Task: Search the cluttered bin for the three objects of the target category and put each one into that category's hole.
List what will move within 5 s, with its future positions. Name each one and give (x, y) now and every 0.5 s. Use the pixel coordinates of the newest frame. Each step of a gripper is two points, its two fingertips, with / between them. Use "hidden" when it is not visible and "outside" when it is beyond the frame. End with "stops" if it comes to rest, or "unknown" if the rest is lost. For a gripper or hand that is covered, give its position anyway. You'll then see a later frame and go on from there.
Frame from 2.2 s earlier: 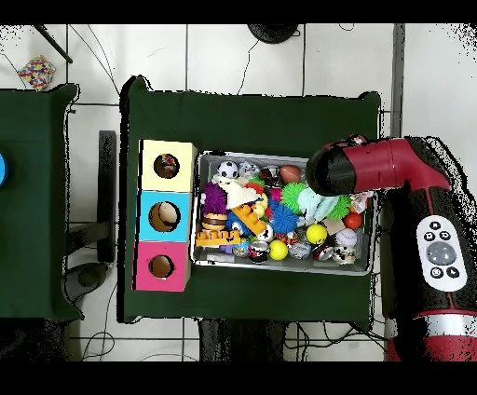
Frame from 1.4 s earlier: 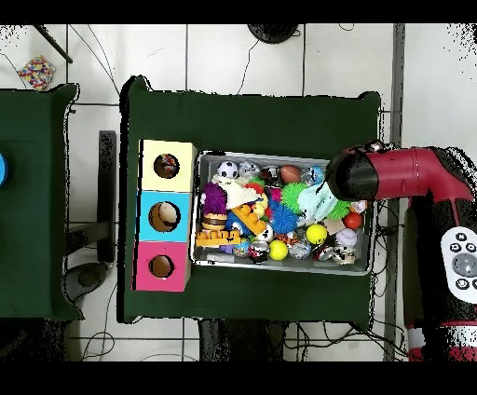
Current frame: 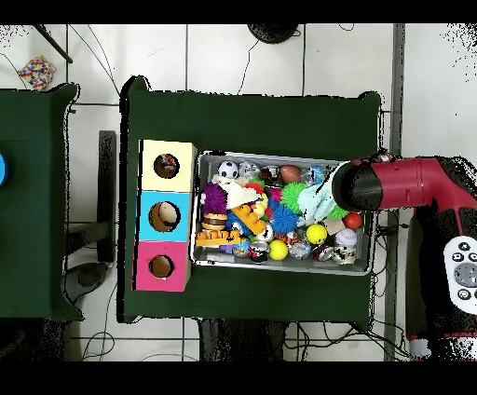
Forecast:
gripper: (369, 169)/(384, 161) (371, 175)/(385, 167) (369, 185)/(383, 178) (367, 188)/(380, 181) (365, 188)/(379, 181) (364, 188)/(379, 182) (363, 190)/(377, 184) (363, 195)/(378, 190) (361, 199)/(375, 194) (360, 200)/(374, 196) (352, 199)/(367, 195)

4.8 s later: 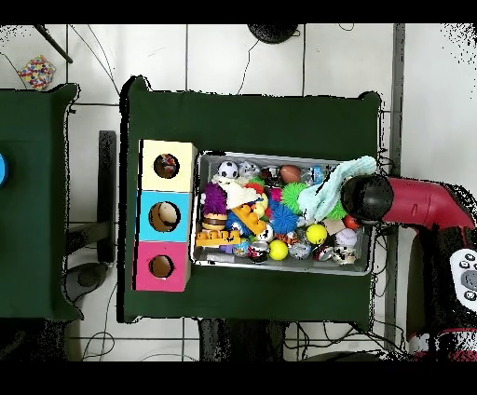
gripper: (355, 199)/(369, 195) (347, 203)/(362, 199) (352, 206)/(367, 203) (356, 207)/(371, 203) (359, 200)/(374, 196) (359, 198)/(374, 195) (356, 199)/(371, 195) (355, 199)/(369, 196) (351, 198)/(365, 195) (356, 195)/(358, 194) (355, 194)/(355, 194)

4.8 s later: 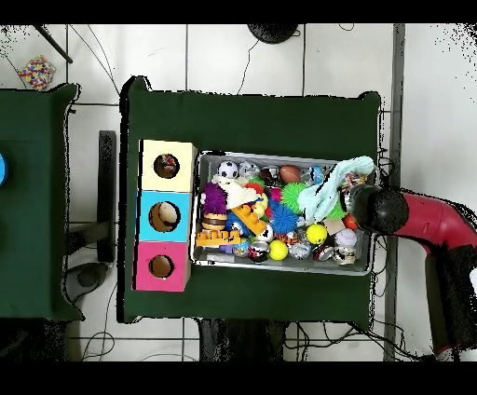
multicolored patterned bean bag: (357, 189) (356, 186) (352, 181) (348, 174) (340, 157) (331, 158) (316, 168) (294, 178) (271, 181) (248, 173) (231, 164)
gripper: (356, 194)/(356, 194) (354, 191)/(354, 191) (349, 181)/(349, 181) (348, 174)/(348, 174) (344, 160)/(344, 160) (337, 167)/(337, 167) (321, 176)/(321, 176) (302, 191)/(302, 191) (275, 195)/(275, 195) (251, 182)/(251, 182) (237, 174)/(237, 174)

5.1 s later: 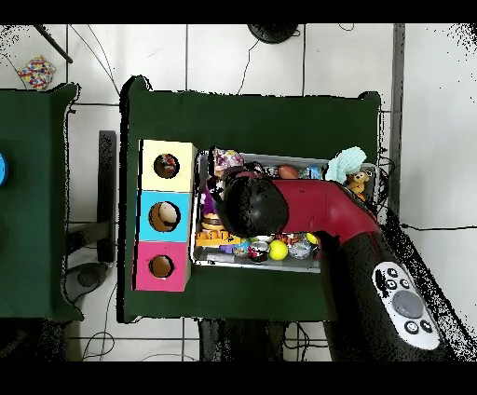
multicolored patterned bean bag: (229, 162) (218, 154) (204, 156) (191, 160) (188, 162) (183, 166) (178, 164) (178, 163) (176, 169) (172, 175) (170, 177)
gripper: (237, 174)/(237, 174) (226, 165)/(226, 165) (212, 166)/(212, 166) (198, 170)/(198, 170) (196, 174)/(196, 174) (190, 179)/(190, 179) (183, 177)/(183, 177) (183, 174)/(183, 174) (182, 179)/(182, 179) (175, 192)/(175, 192) (173, 189)/(173, 189)

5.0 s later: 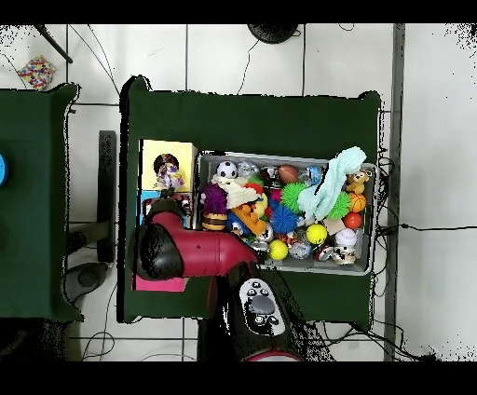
multicolored patterned bean bag: (170, 177) (166, 179) (165, 180) (166, 177) (165, 174) (163, 167) (162, 159) (168, 160) (178, 162) (179, 164) (164, 167)
gripper: (172, 190)/(172, 190) (167, 192)/(167, 192) (168, 192)/(168, 192) (170, 191)/(170, 191) (170, 188)/(170, 188) (167, 180)/(167, 180) (165, 171)/(165, 171) (174, 173)/(174, 173) (184, 176)/(184, 176) (184, 176)/(184, 176) (166, 180)/(166, 180)

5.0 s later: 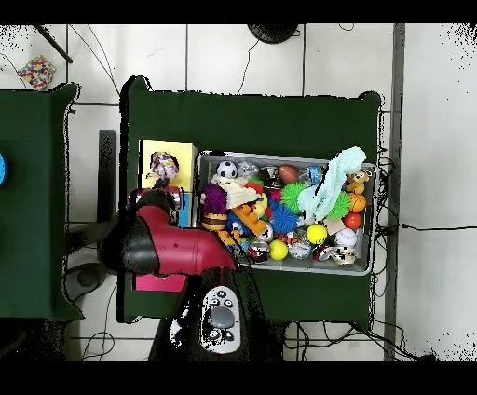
gripper: (168, 180)/(168, 180) (163, 177)/(163, 177) (178, 172)/(178, 172) (187, 167)/(187, 167) (186, 165)/(186, 165) (184, 165)/(184, 165) (185, 164)/(185, 164) (185, 163)/(185, 163) (182, 166)/(182, 166) (184, 168)/(184, 168) (187, 166)/(187, 166)

